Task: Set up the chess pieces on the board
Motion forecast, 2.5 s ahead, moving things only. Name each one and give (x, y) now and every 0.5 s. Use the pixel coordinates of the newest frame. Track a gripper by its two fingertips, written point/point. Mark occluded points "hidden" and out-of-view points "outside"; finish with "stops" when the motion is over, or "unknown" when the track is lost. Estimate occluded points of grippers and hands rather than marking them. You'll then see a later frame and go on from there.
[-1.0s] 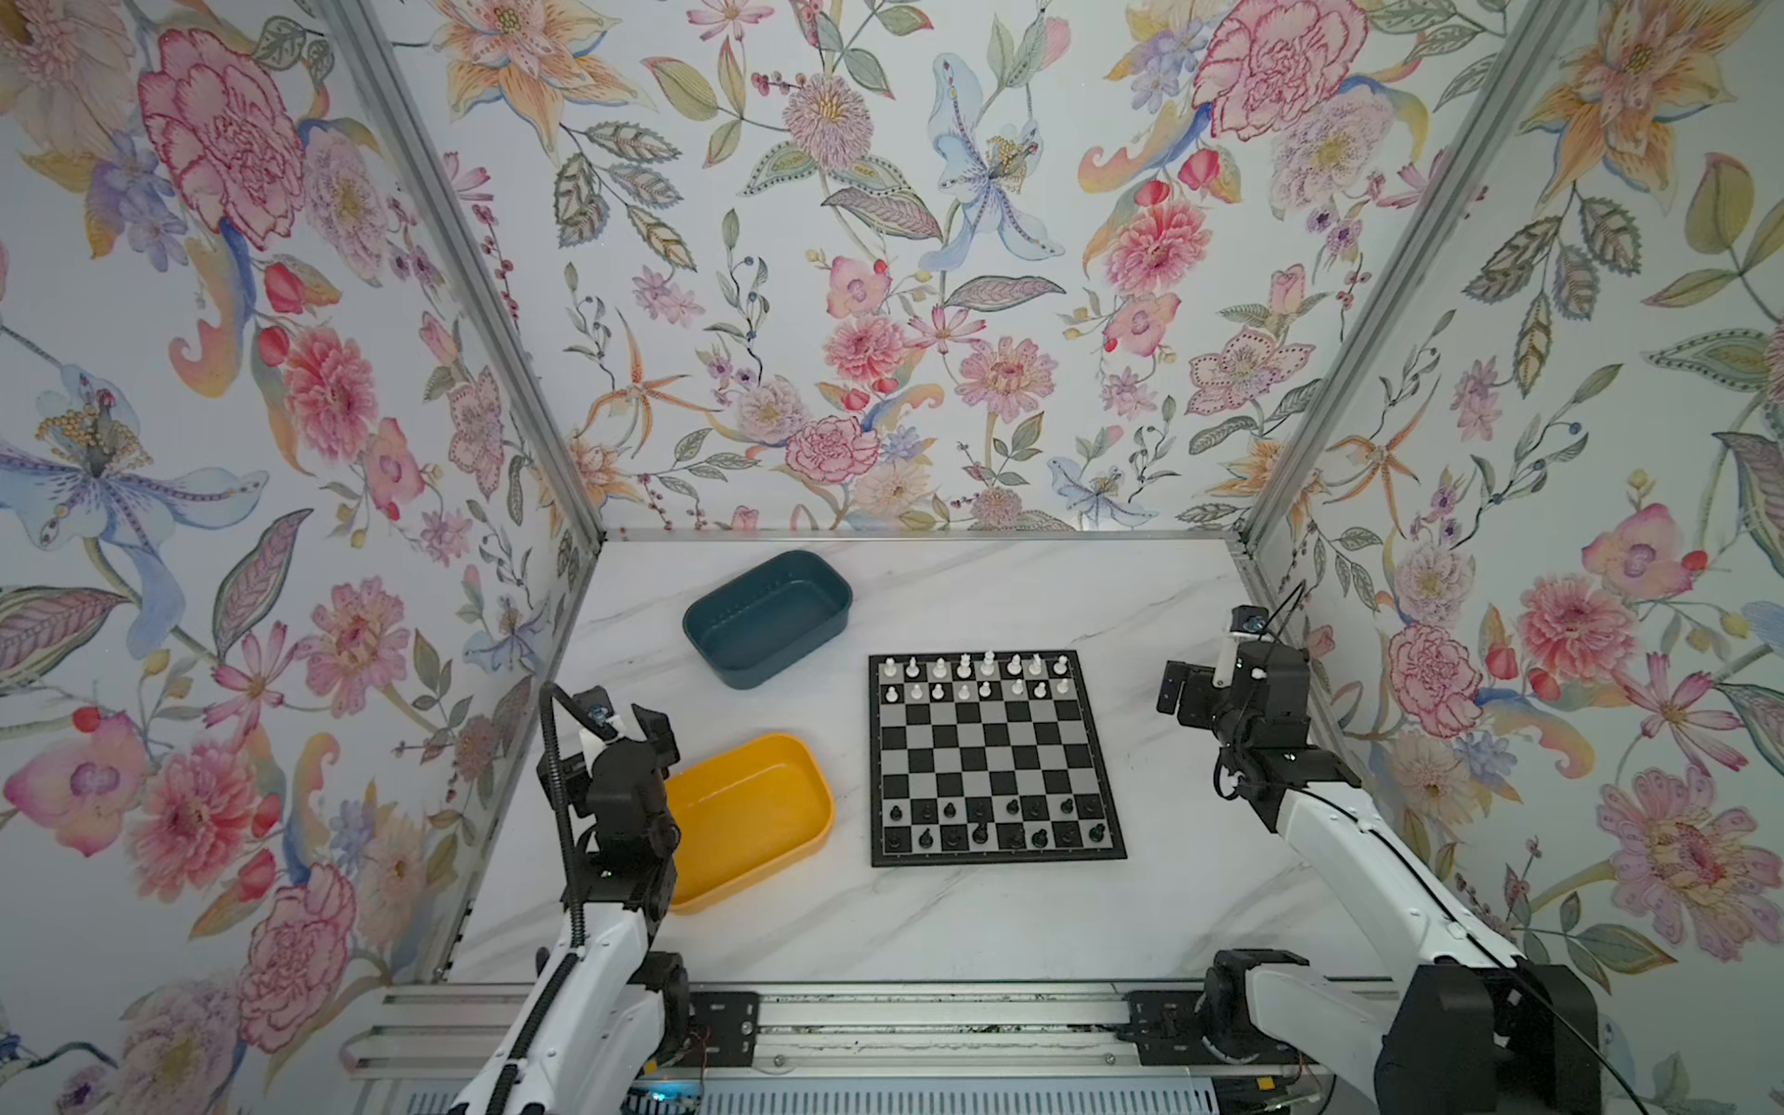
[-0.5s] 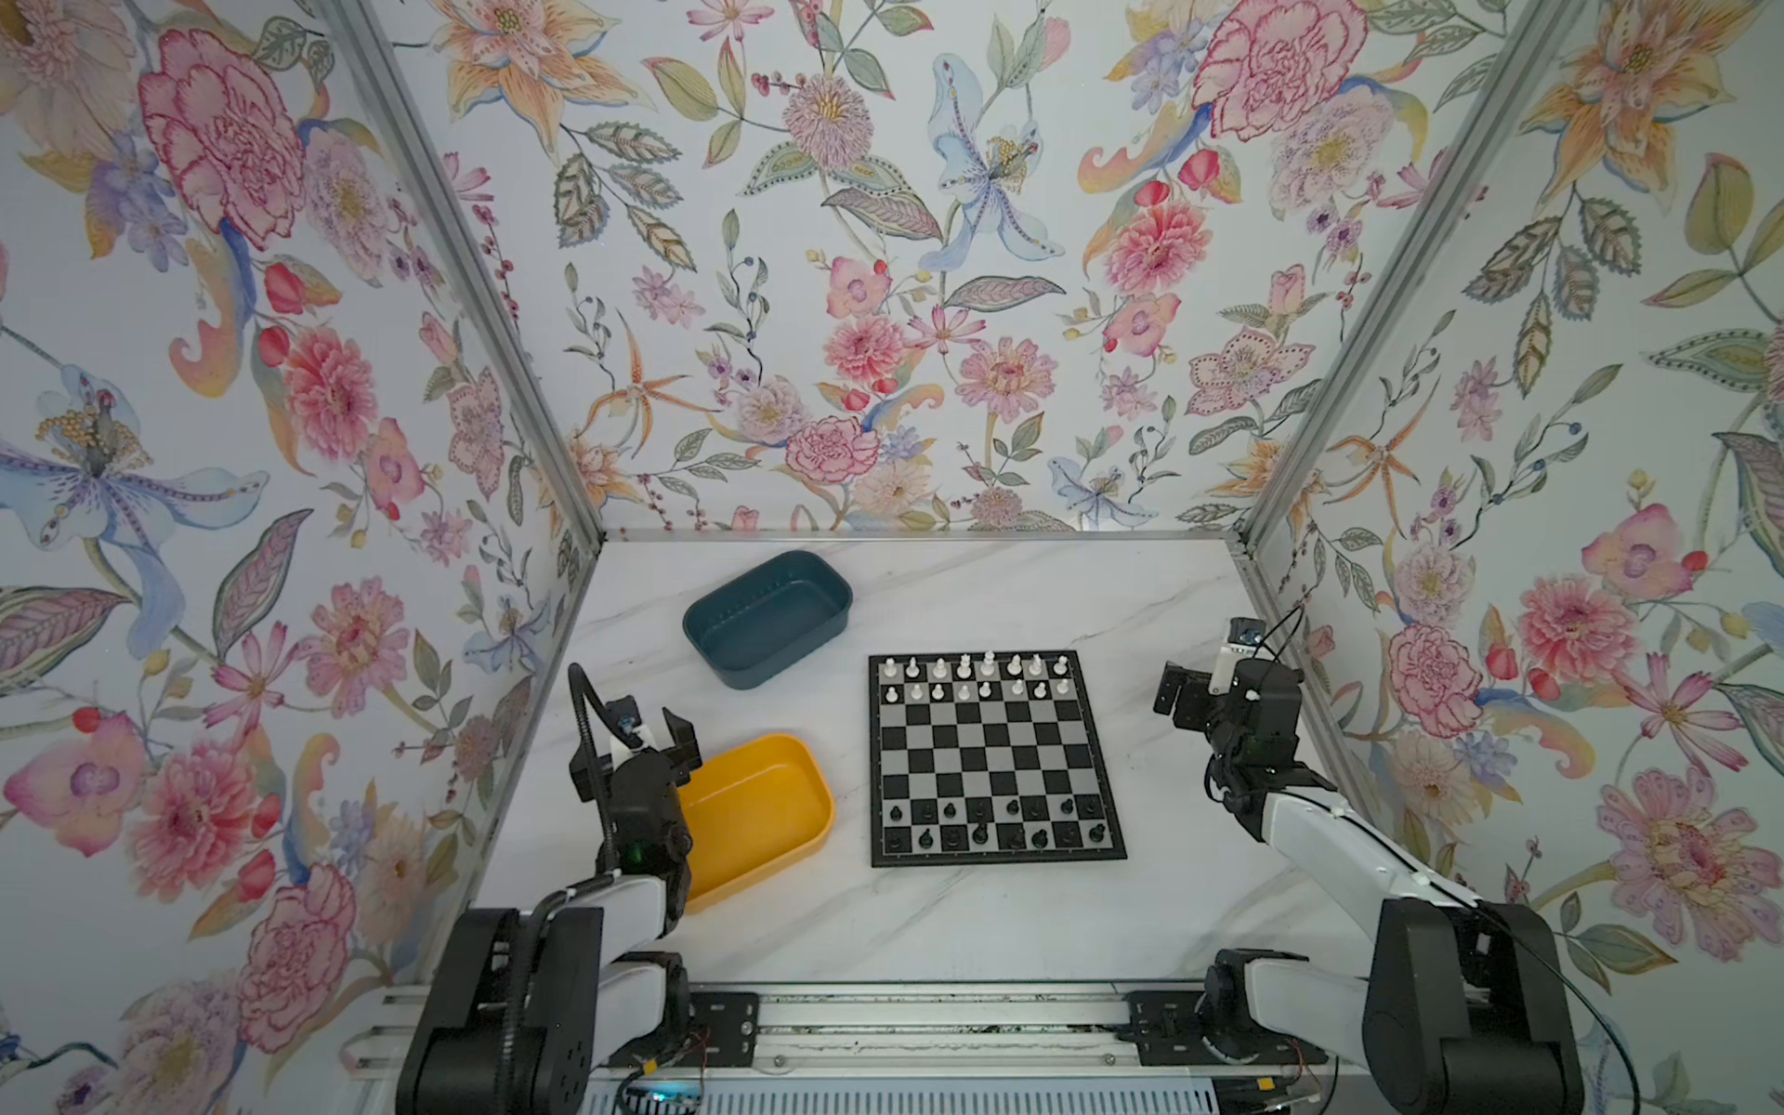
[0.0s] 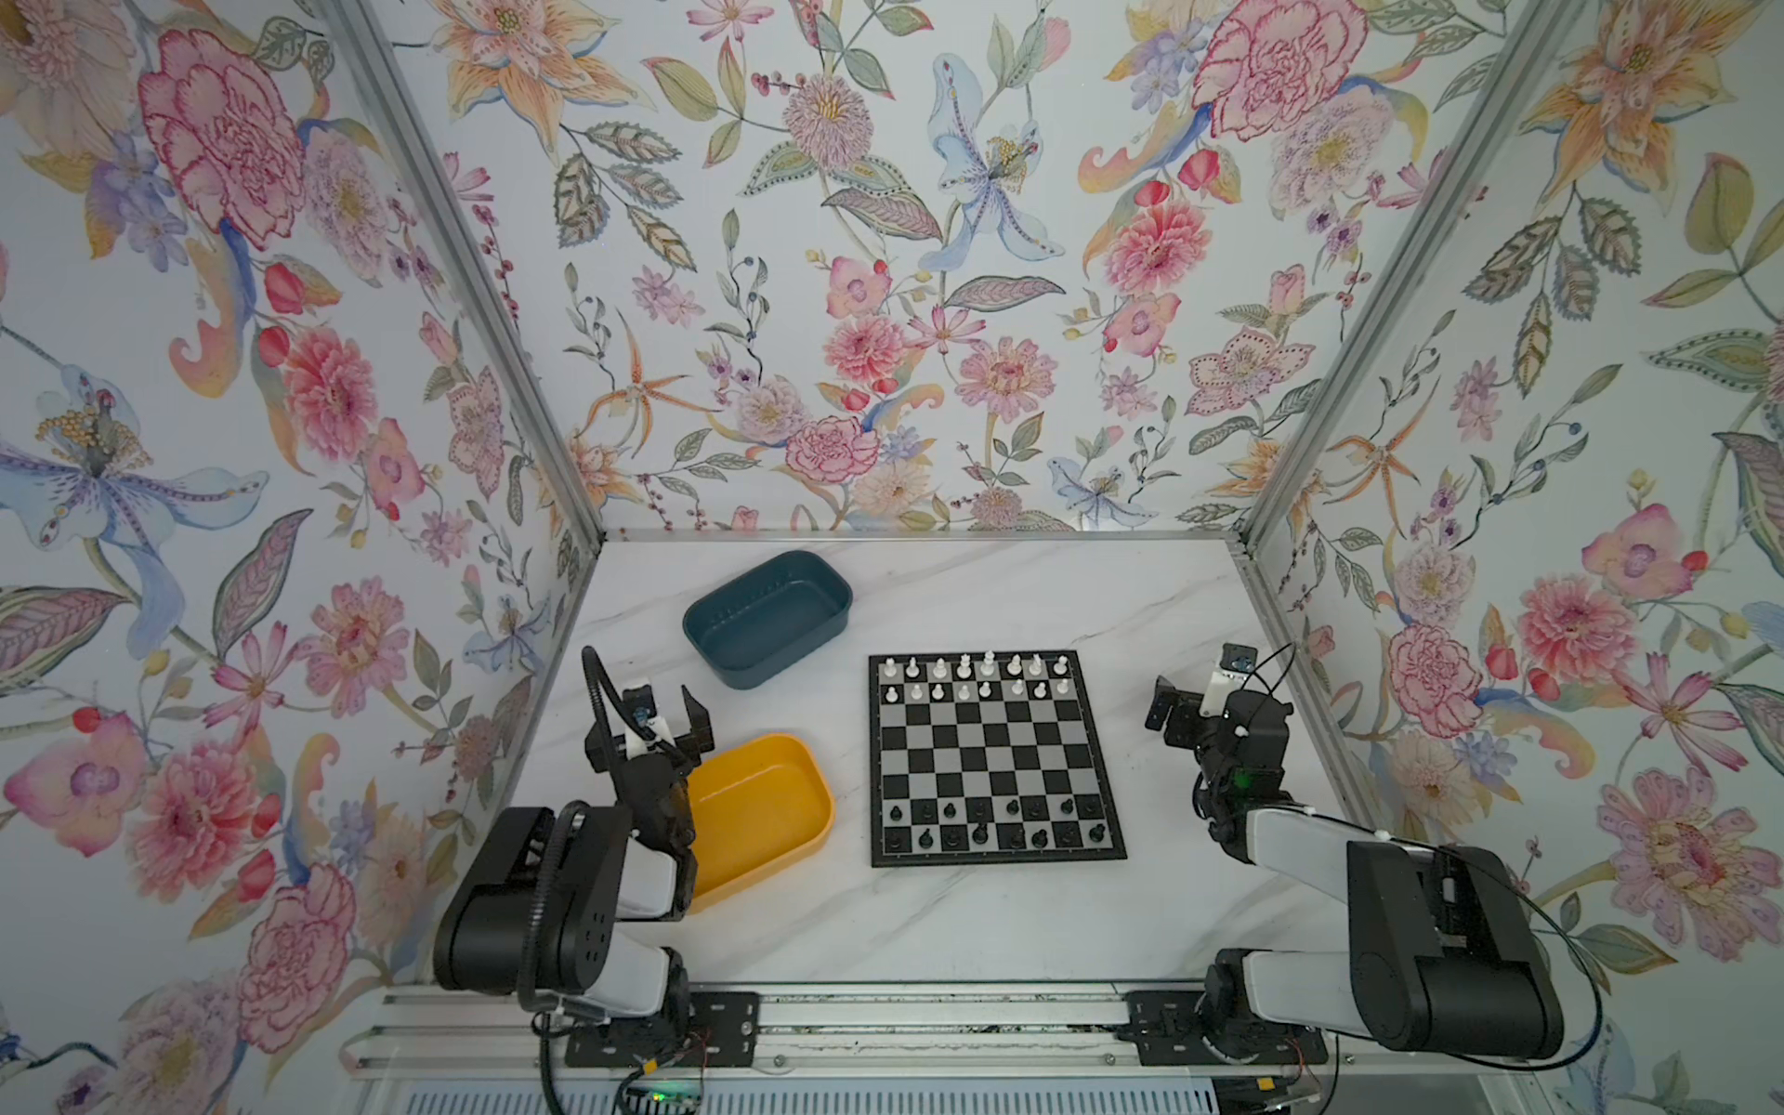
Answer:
robot's left gripper: (614, 708)/(685, 686) (634, 695)/(706, 681) (646, 681)/(717, 672) stops

